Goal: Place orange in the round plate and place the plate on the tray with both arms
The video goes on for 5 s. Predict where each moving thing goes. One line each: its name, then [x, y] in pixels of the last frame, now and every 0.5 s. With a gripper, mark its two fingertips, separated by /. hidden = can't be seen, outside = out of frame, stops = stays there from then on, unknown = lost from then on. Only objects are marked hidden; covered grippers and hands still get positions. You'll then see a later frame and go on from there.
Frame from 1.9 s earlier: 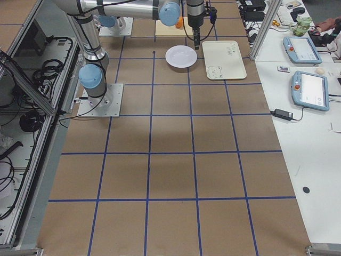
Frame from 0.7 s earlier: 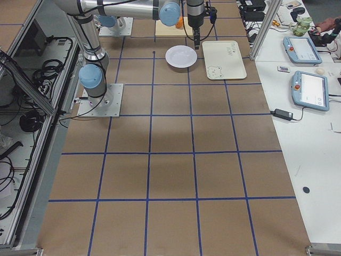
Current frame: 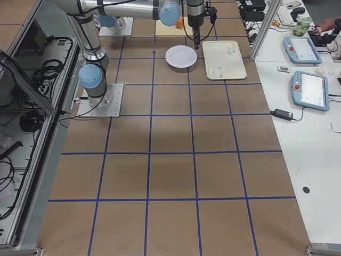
robot's left gripper: outside outside outside/[178, 1] [180, 8]/[177, 16] [179, 14]/[175, 22] [178, 18]/[174, 25] [178, 18]/[174, 25] [180, 18]/[176, 25] [183, 19]/[180, 26] [185, 19]/[182, 26] [185, 18]/[182, 25]

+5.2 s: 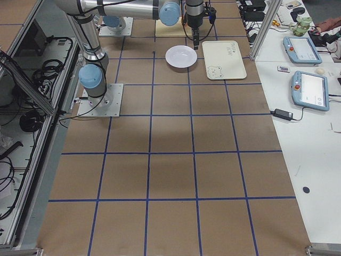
orange: hidden hidden [184, 26] [182, 39] [180, 52] [181, 57] [184, 57] [182, 57] hidden hidden hidden
robot's left gripper: [185, 18]/[183, 25] [185, 19]/[183, 25] [184, 22]/[183, 28] [182, 38]/[183, 45] [181, 49]/[182, 57] [183, 43]/[184, 51] [182, 20]/[183, 27] [177, 0]/[178, 7] outside outside outside
robot's right gripper: [195, 39]/[196, 49] [195, 39]/[196, 49] [195, 39]/[196, 49] [194, 40]/[194, 50] [193, 40]/[194, 51] [193, 40]/[194, 51] [195, 41]/[196, 52] [192, 52]/[193, 64] [186, 58]/[185, 70] [183, 58]/[182, 71] [181, 60]/[180, 73]

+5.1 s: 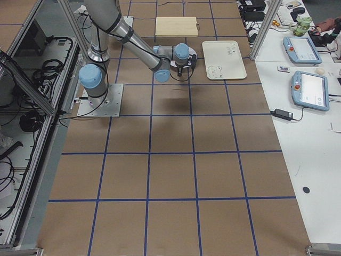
round white plate: [181, 56] [181, 56] [181, 56] [181, 56] [191, 52] [200, 49] [208, 49] [216, 52] [222, 55] stops
robot's right gripper: [181, 61]/[180, 73] [179, 60]/[178, 72] [180, 61]/[179, 71] [179, 63]/[179, 70] [182, 65]/[182, 66] [196, 58]/[196, 59] [216, 58]/[216, 59] [219, 62]/[219, 63] [224, 61]/[222, 69] [224, 55]/[222, 67] [209, 41]/[210, 52]

